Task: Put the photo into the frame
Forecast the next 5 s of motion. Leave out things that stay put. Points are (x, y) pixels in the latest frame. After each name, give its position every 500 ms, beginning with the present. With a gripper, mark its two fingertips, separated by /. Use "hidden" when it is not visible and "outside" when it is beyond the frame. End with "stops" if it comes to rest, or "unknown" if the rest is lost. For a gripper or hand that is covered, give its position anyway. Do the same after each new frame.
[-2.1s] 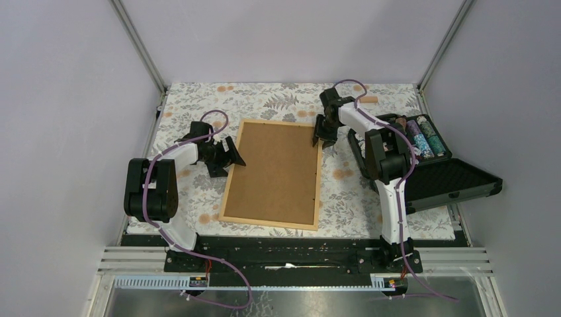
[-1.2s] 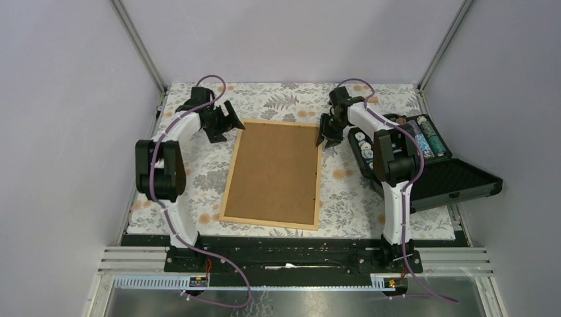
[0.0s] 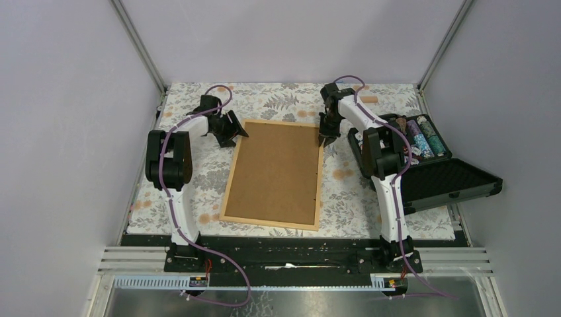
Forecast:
robot's left gripper: (237, 144)/(248, 136) (237, 144)/(248, 136) (237, 144)/(249, 136) (238, 144)/(249, 136) (238, 144)/(249, 136) (238, 144)/(249, 136) (238, 144)/(252, 135) (231, 159)/(252, 148) (250, 225)/(268, 207) (260, 225)/(276, 207) (225, 200)/(242, 183)
robot's right gripper: (320, 146)/(324, 147) (320, 147)/(324, 147) (320, 147)/(323, 148) (319, 147)/(322, 148) (318, 147)/(322, 148) (316, 148)/(322, 149) (312, 146)/(323, 148) (311, 138)/(328, 135) (303, 124)/(317, 117) (307, 128)/(316, 124) (323, 147)/(330, 146)

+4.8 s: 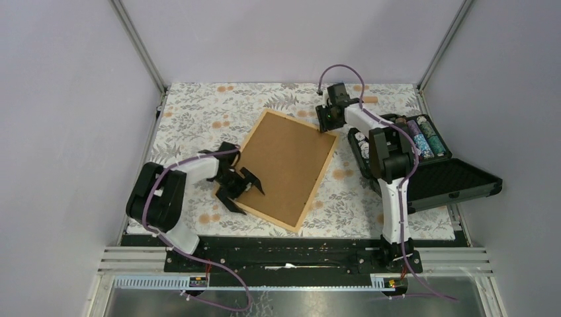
wooden picture frame with brown backing: (280, 167) (267, 167) (268, 170) (272, 173) (272, 173) (272, 173) (272, 173) (272, 173) (272, 173) (272, 171) (272, 168)
robot's left gripper: (246, 212)/(263, 193) (204, 165)/(223, 153) (215, 157)/(233, 146) (204, 172)/(223, 159) (206, 171)/(224, 157) (212, 168)/(228, 154) stops
robot's right gripper: (320, 133)/(328, 131) (312, 181)/(320, 181) (315, 182)/(327, 185) (324, 198)/(329, 199) (322, 202)/(326, 204) (323, 200)/(328, 202) (324, 199)/(329, 200) (323, 201)/(327, 203) (323, 201)/(326, 203) (321, 202)/(326, 204) (314, 186)/(328, 190)

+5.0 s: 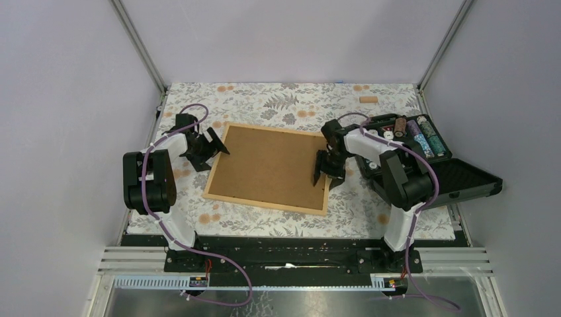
robot's left gripper: (212, 168)/(229, 154) (214, 168)/(230, 153) (213, 168)/(230, 154) (213, 168)/(230, 154) (213, 168)/(230, 154) (213, 168)/(230, 154) (213, 168)/(230, 154) (213, 168)/(230, 154) (211, 168)/(229, 155) (222, 184)/(243, 172) (252, 216)/(271, 202)
robot's right gripper: (315, 184)/(329, 188) (327, 140)/(335, 143) (333, 146)/(341, 149) (332, 150)/(335, 151) (330, 153)/(334, 154) (330, 152)/(334, 153) (328, 152)/(333, 153) (327, 153)/(333, 154) (317, 150)/(332, 152) (307, 127)/(324, 123) (297, 127)/(311, 122)

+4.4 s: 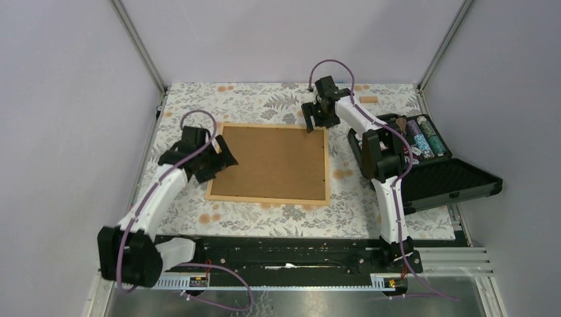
robot's left gripper: (215, 176)/(236, 163) (248, 216)/(267, 202) (240, 197)/(259, 182) (225, 163)/(242, 150) (223, 169)/(242, 157) stops
robot's right gripper: (308, 132)/(326, 128) (297, 127)/(311, 123) (311, 146)/(322, 146) (309, 180)/(321, 182) (321, 180)/(327, 181) (321, 189)/(325, 189) (318, 190)/(322, 190) (319, 190)/(322, 190) (317, 191)/(325, 191) (308, 183)/(323, 182) (317, 153)/(325, 154)

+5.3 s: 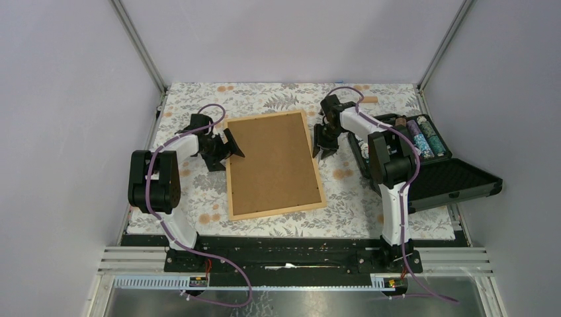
robot's right gripper: (314, 157)/(321, 158) (313, 157)/(320, 158) (308, 158)/(316, 159) (306, 150)/(318, 152) (310, 138)/(317, 140) (308, 133)/(315, 134) (306, 132)/(312, 133) (306, 132)/(313, 133) (298, 132)/(310, 134) (317, 151)/(324, 151) (314, 157)/(321, 158)

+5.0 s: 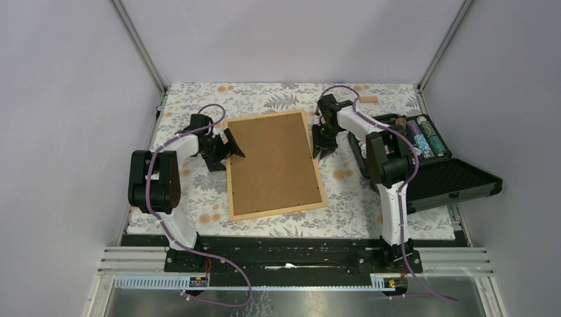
wooden picture frame with brown backing: (271, 164) (271, 164) (271, 164) (271, 164) (272, 171) (273, 180) stops
robot's right gripper: (314, 158)/(320, 158) (312, 157)/(317, 157) (313, 157)/(318, 157) (308, 158)/(317, 158) (306, 177)/(315, 178) (318, 152)/(330, 155) (321, 160)/(327, 162) stops

